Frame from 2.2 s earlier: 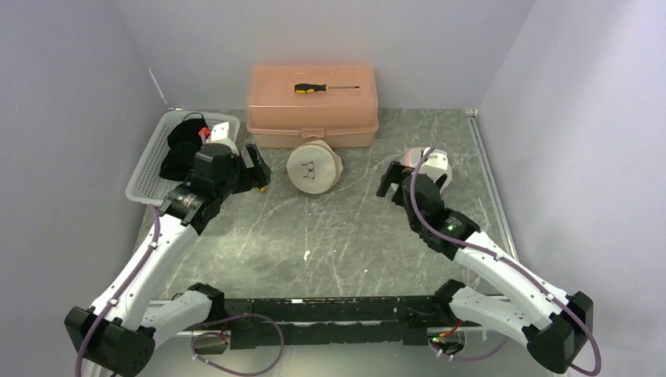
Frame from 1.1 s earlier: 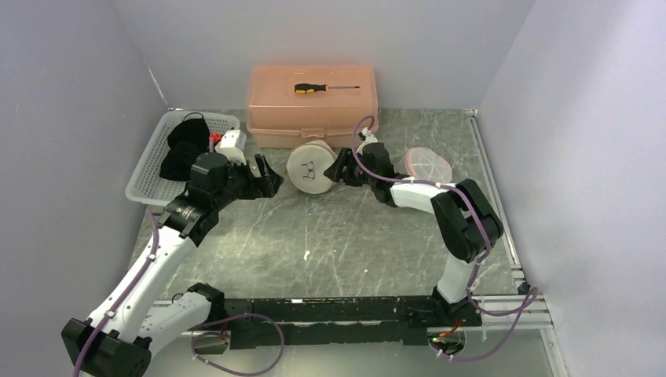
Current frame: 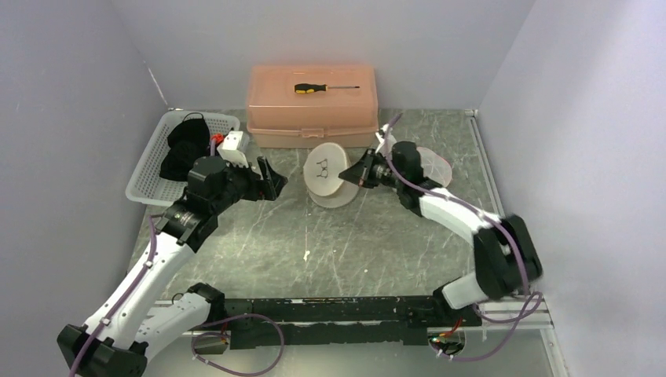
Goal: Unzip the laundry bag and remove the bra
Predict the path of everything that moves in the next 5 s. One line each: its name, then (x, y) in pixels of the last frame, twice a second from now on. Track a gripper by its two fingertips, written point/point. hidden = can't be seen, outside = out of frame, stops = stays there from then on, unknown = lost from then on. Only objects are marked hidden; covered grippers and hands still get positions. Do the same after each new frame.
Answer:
beige-rimmed mesh laundry bag with bra drawing: (331, 175) (346, 212) (339, 234) (337, 231) (337, 218) (335, 202) (325, 198) (317, 195) stops
robot's left gripper: (261, 176)/(286, 179) (296, 176)/(311, 189) (316, 191)/(319, 209) (327, 214)/(327, 226) (328, 222)/(328, 222) (321, 187)/(321, 187) (309, 178)/(309, 178) (305, 185)/(305, 185) (304, 189)/(304, 189) (294, 207)/(303, 197) (302, 225)/(309, 215)
robot's right gripper: (340, 175)/(340, 176) (362, 205)/(362, 205) (358, 230)/(358, 229) (359, 239)/(359, 238) (356, 240)/(357, 229) (369, 195)/(385, 191) (358, 195)/(368, 201) (346, 196)/(351, 204) (336, 198)/(338, 202) stops

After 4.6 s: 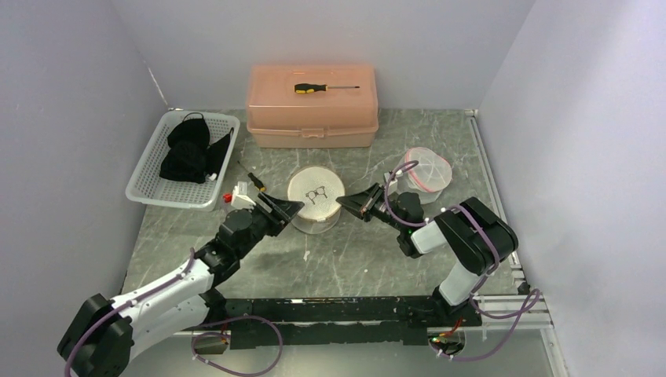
robot's left gripper: (294, 213)/(302, 203) (303, 224)/(310, 214) (311, 214)/(312, 213) (310, 207)/(310, 207) (309, 203)/(309, 203) (304, 205)/(304, 204) (304, 205)/(304, 205) (304, 205)/(304, 205) (304, 205)/(304, 205) (308, 207)/(308, 207) (320, 207)/(320, 207)
robot's right gripper: (337, 199)/(337, 199) (337, 199)/(337, 200) (339, 201)/(340, 203) (331, 200)/(353, 195) (337, 219)/(354, 213) (324, 215)/(335, 211) (320, 216)/(329, 212) (320, 219)/(327, 215) (323, 217)/(324, 217) (335, 219)/(335, 218) (352, 216)/(353, 216)

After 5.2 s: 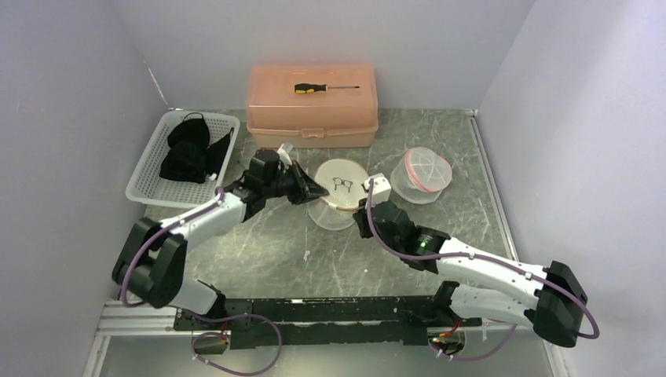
robot's left gripper: (327, 193)/(328, 193) (323, 203)/(334, 193) (320, 210)/(334, 198) (329, 218)/(341, 208) (334, 212)/(340, 208) (337, 205)/(337, 205) (326, 201)/(326, 201) (328, 178)/(329, 179) (322, 199)/(330, 198) (304, 201)/(322, 191) (328, 219)/(342, 206)

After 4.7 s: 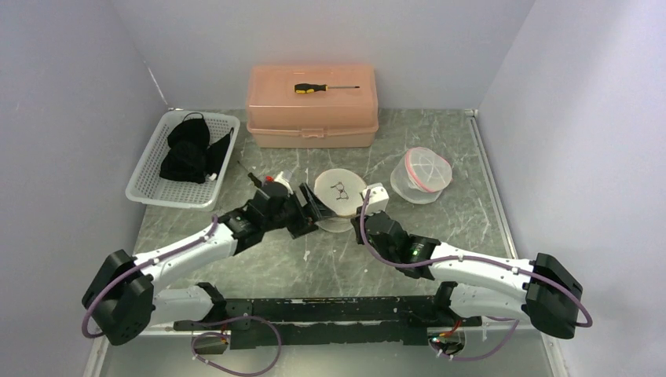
robot's left gripper: (317, 225)/(334, 213) (328, 216)/(339, 206) (329, 209)/(331, 207) (327, 203)/(327, 203) (328, 186)/(328, 186) (321, 191)/(329, 190) (285, 200)/(305, 188) (319, 223)/(336, 208) (333, 211)/(333, 210) (330, 203)/(330, 202) (336, 178)/(337, 177)
robot's right gripper: (353, 219)/(354, 218) (352, 220)/(353, 219) (353, 221)/(353, 221) (364, 214)/(365, 214) (361, 212)/(362, 212) (354, 218)/(355, 218) (350, 222)/(350, 221) (347, 221)/(348, 220) (348, 222)/(349, 222) (364, 211)/(365, 211) (361, 211)/(362, 211)

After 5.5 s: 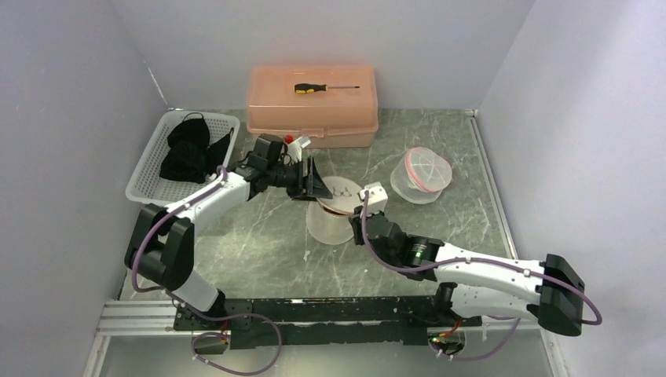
beige-rimmed mesh laundry bag with bra drawing: (335, 210) (334, 212) (334, 212) (334, 210) (335, 212) (335, 212) (335, 212) (335, 209) (335, 202) (340, 193) (341, 202)
robot's left gripper: (321, 199)/(332, 196) (285, 192)/(307, 184) (322, 222)/(341, 203) (334, 212)/(337, 208) (325, 219)/(342, 201) (329, 219)/(344, 204) (338, 218)/(345, 211) (341, 215)/(343, 214) (333, 205)/(333, 205) (331, 185)/(331, 185) (304, 207)/(324, 200)

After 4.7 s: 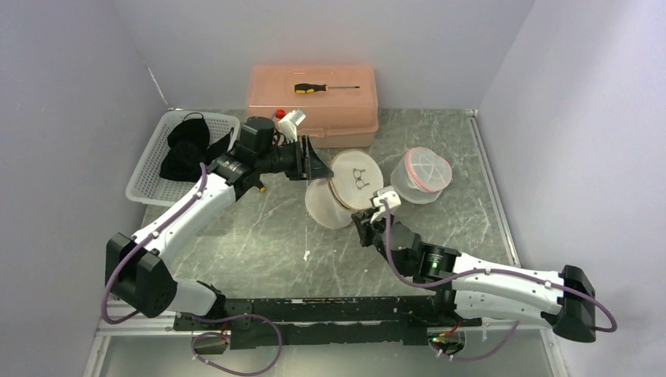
beige-rimmed mesh laundry bag with bra drawing: (344, 190) (338, 213) (338, 213) (338, 213) (339, 207) (342, 199) (344, 202) (342, 214) stops
robot's left gripper: (325, 175)/(333, 174) (298, 203)/(317, 193) (328, 223)/(347, 210) (334, 214)/(339, 211) (335, 202)/(335, 202) (330, 195)/(330, 195) (317, 203)/(335, 197) (316, 207)/(336, 195) (328, 223)/(348, 209) (336, 213)/(337, 212) (335, 209)/(335, 209)
robot's right gripper: (354, 213)/(355, 213) (351, 225)/(351, 224) (350, 224)/(351, 223) (351, 223)/(351, 223) (362, 214)/(363, 214) (371, 210)/(372, 210) (355, 217)/(356, 217) (354, 220)/(354, 220) (353, 220)/(354, 220) (354, 222)/(355, 222) (359, 223)/(360, 223)

